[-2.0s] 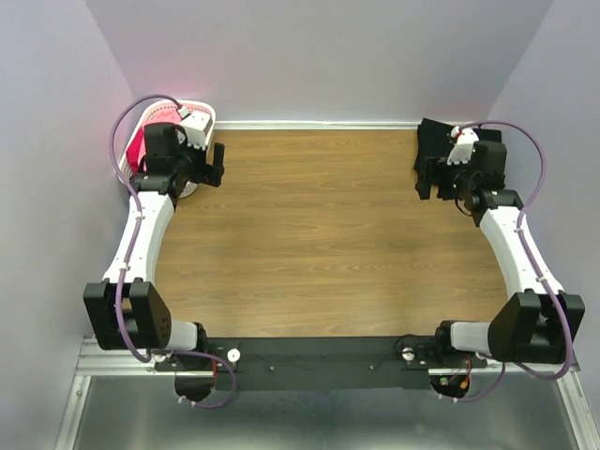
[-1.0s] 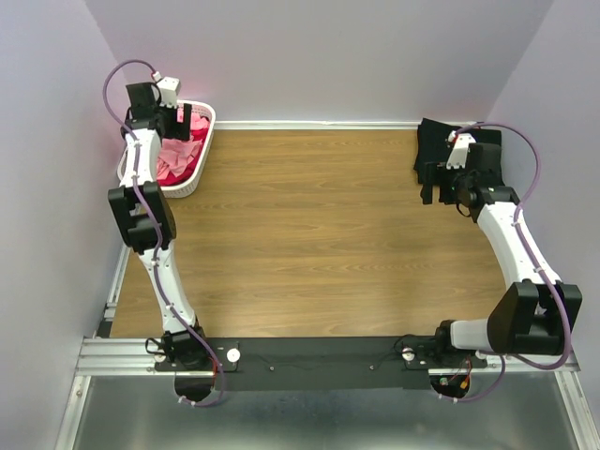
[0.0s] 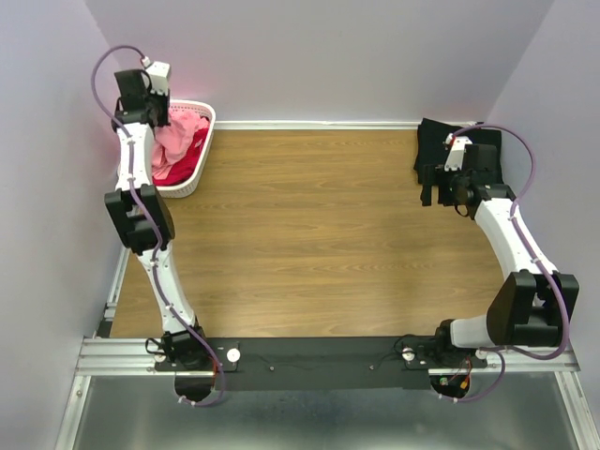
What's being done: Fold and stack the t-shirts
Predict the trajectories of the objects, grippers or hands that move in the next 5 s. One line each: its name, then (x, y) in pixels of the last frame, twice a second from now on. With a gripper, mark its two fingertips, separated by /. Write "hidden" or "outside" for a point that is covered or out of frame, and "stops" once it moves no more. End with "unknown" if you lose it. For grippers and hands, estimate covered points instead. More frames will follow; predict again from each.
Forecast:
pink t-shirt: (172, 142) (185, 102) (269, 120) (313, 193) (339, 237) (339, 237) (335, 216) (324, 209) (318, 206) (315, 206) (314, 203)
robot's left gripper: (164, 115)/(164, 115) (167, 29)/(167, 29) (224, 7)/(224, 7) (200, 163)/(223, 177) (261, 229)/(272, 252) (272, 235)/(281, 257) (262, 197)/(262, 197) (287, 174)/(296, 194) (329, 184)/(343, 216) (328, 181)/(344, 206) (313, 175)/(313, 175)
robot's right gripper: (423, 197)/(453, 194) (423, 195)/(453, 193) (419, 190)/(449, 188) (410, 193)/(437, 188) (404, 228)/(426, 223) (409, 238)/(423, 236) (411, 225)/(411, 225) (389, 207)/(389, 207) (349, 193)/(349, 193) (328, 177)/(328, 177) (336, 143)/(342, 144)

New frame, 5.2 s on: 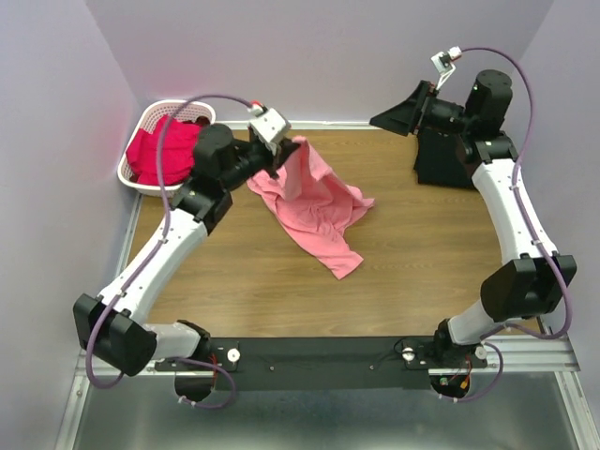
pink t-shirt: (313, 202) (267, 203) (255, 214) (255, 217) (255, 217) (255, 218) (257, 205) (272, 180) (289, 187) (295, 216) (296, 220)
robot's left gripper: (299, 143)/(299, 143) (215, 81)/(215, 81) (217, 117)/(217, 117) (215, 117)/(215, 117) (213, 117)/(213, 117) (212, 118)/(212, 118) (207, 115)/(207, 115) (190, 108)/(190, 108) (199, 146)/(199, 146) (213, 180)/(213, 180) (214, 182)/(214, 182)
robot's right gripper: (368, 122)/(375, 121) (361, 175)/(375, 177) (331, 227)/(339, 222) (299, 235)/(306, 229) (292, 236)/(298, 230) (294, 233)/(296, 231) (300, 220)/(300, 220) (385, 125)/(385, 125) (388, 186)/(388, 186) (376, 250)/(379, 247) (371, 259)/(373, 256)

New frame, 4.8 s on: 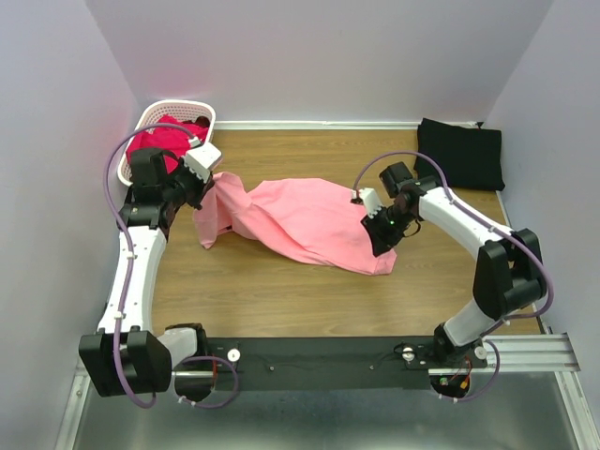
pink t-shirt: (296, 220) (296, 220) (296, 220) (296, 220) (292, 215) (296, 190) (303, 164) (307, 119) (296, 98) (309, 151) (312, 192)
robot's left gripper: (213, 182)/(213, 182) (214, 183)/(214, 183) (215, 184)/(215, 184) (215, 184)/(215, 184) (212, 170)/(212, 170) (187, 141)/(187, 141) (192, 92)/(192, 92) outside (211, 95)/(211, 95) (219, 168)/(219, 168) (225, 242)/(221, 272)
robot's right gripper: (375, 254)/(377, 252) (368, 272)/(371, 266) (368, 276)/(371, 272) (370, 271)/(370, 271) (371, 239)/(371, 239) (420, 172)/(420, 172) (439, 102)/(439, 102) (474, 12)/(474, 12) (436, 91)/(436, 91) (421, 175)/(421, 175) (421, 252)/(435, 228)

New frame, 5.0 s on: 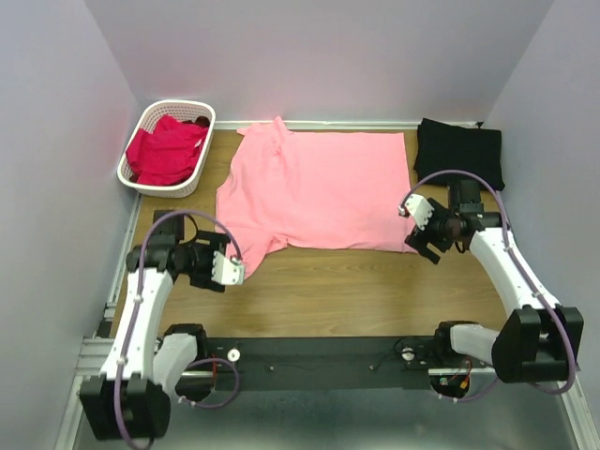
pink t-shirt: (312, 192) (314, 195) (315, 196) (319, 217) (319, 217) (319, 223) (319, 226) (319, 226) (319, 226) (316, 226) (307, 225)
robot's left gripper: (225, 242)/(221, 273) (249, 220)/(250, 234) (250, 229)/(252, 233) (260, 265)/(261, 269) (248, 214)/(251, 218) (234, 246)/(237, 251) (243, 202)/(248, 210) (259, 111)/(268, 119) (258, 149)/(266, 155) (235, 173)/(240, 175) (221, 171)/(231, 175)
robot's right gripper: (421, 252)/(435, 228) (409, 234)/(420, 223) (408, 239)/(418, 233) (421, 266)/(431, 258) (407, 228)/(418, 222) (410, 241)/(421, 234) (409, 199)/(428, 189) (404, 157)/(415, 155) (397, 164)/(409, 162) (395, 167)/(409, 165) (391, 165)/(406, 163)

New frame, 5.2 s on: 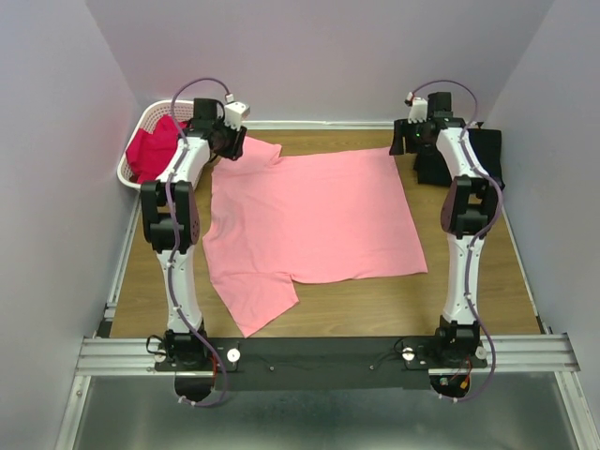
pink t-shirt: (304, 225) (304, 225) (305, 225) (307, 226) (315, 240) stops
robot's left gripper: (232, 149)/(242, 154) (252, 185)/(258, 192) (267, 266)/(266, 275) (284, 288)/(282, 294) (291, 309)/(287, 316) (272, 170)/(277, 183) (247, 137)/(257, 146) (243, 141)/(254, 149) (238, 136)/(249, 142) (239, 147)/(250, 152) (239, 147)/(250, 152)
robot's right gripper: (389, 154)/(403, 153) (382, 181)/(392, 179) (400, 236)/(406, 231) (408, 256)/(414, 251) (416, 269)/(425, 261) (390, 162)/(402, 156) (386, 154)/(398, 151) (387, 161)/(398, 158) (392, 159)/(397, 158) (389, 159)/(399, 159) (391, 162)/(402, 162)

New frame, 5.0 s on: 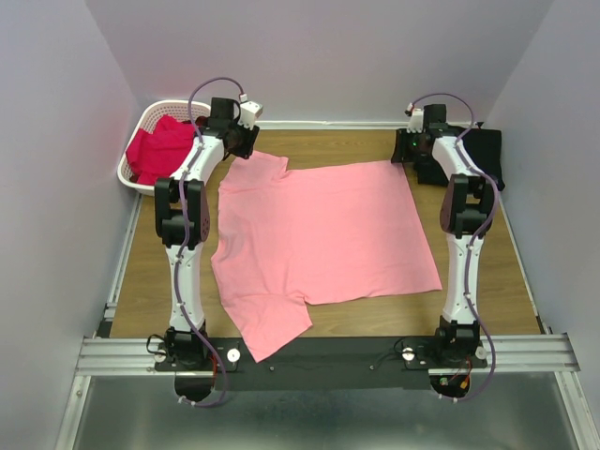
pink t-shirt: (316, 243) (316, 243) (316, 243) (316, 243) (316, 243) (316, 243) (316, 243) (316, 243) (316, 242) (315, 237) (313, 231)
robot's left gripper: (239, 147)/(250, 152) (239, 147)/(250, 152) (236, 137)/(249, 143) (234, 148)/(248, 154) (237, 157)/(245, 160) (242, 152)/(246, 154) (237, 146)/(254, 153) (233, 159)/(255, 164) (239, 162)/(246, 164) (243, 157)/(243, 157) (246, 136)/(246, 136)
robot's right gripper: (391, 162)/(402, 162) (389, 163)/(397, 161) (392, 162)/(392, 162) (393, 162)/(393, 162) (393, 162)/(393, 162) (395, 165)/(395, 165) (395, 165)/(395, 165) (395, 165)/(395, 165) (395, 165)/(395, 165) (396, 165)/(396, 165) (404, 163)/(404, 163)

